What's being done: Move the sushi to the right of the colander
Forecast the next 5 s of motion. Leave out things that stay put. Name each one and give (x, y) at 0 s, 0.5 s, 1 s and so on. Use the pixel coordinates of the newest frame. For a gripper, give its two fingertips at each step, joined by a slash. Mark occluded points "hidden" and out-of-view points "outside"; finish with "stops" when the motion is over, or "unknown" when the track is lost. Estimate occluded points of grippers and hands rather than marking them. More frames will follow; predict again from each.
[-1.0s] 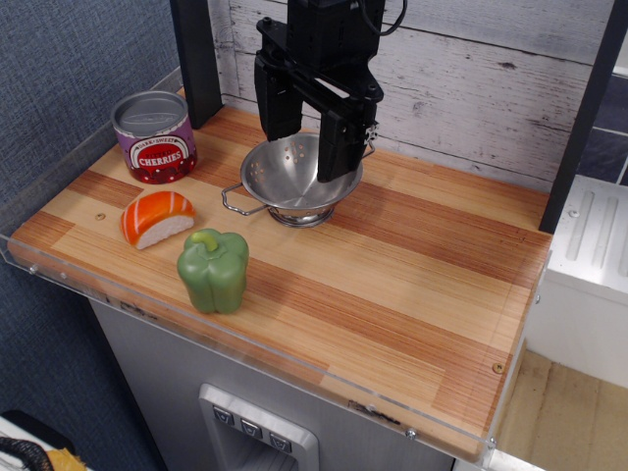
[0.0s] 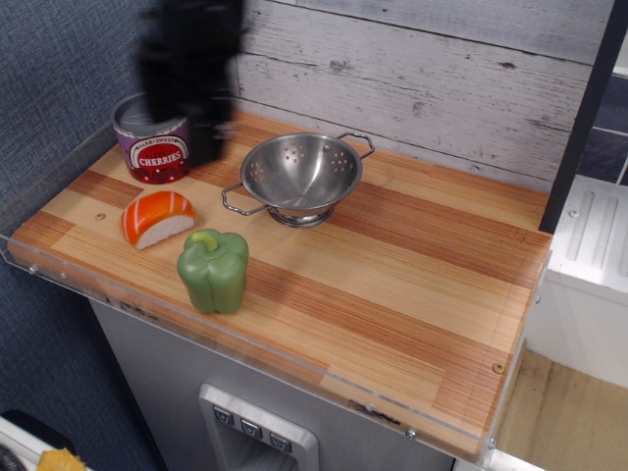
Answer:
salmon sushi: (158, 219) (158, 219) (158, 219) (158, 219) (158, 219) (152, 213) (127, 196) (195, 142) (290, 137) (366, 167) (442, 197)
black gripper: (164, 120)/(203, 163) (83, 149)/(117, 191) (84, 177)/(112, 219) (105, 196)/(133, 238) (121, 202)/(147, 244) (123, 210)/(143, 236) (95, 192)/(119, 218) (171, 141)/(195, 165) (260, 135)/(295, 157) (336, 171)/(380, 188) (412, 207)/(464, 220)

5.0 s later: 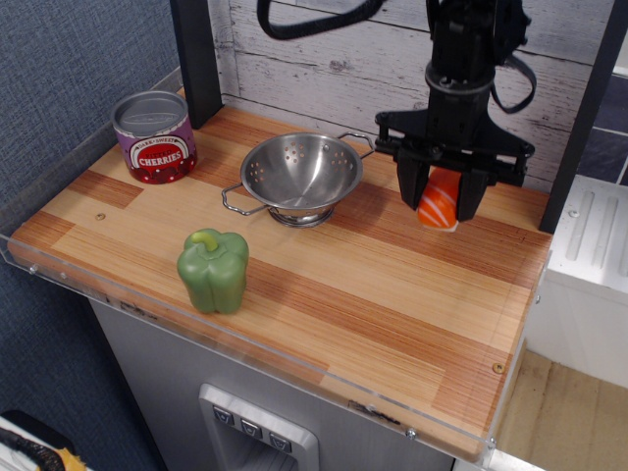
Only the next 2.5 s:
salmon sushi: (442, 197) (453, 214) (442, 212) stops
black gripper: (412, 207)/(464, 220) (424, 219)/(474, 237) (412, 212)/(468, 233) (409, 201)/(478, 229) (383, 152)/(456, 187) (308, 161)/(394, 200)

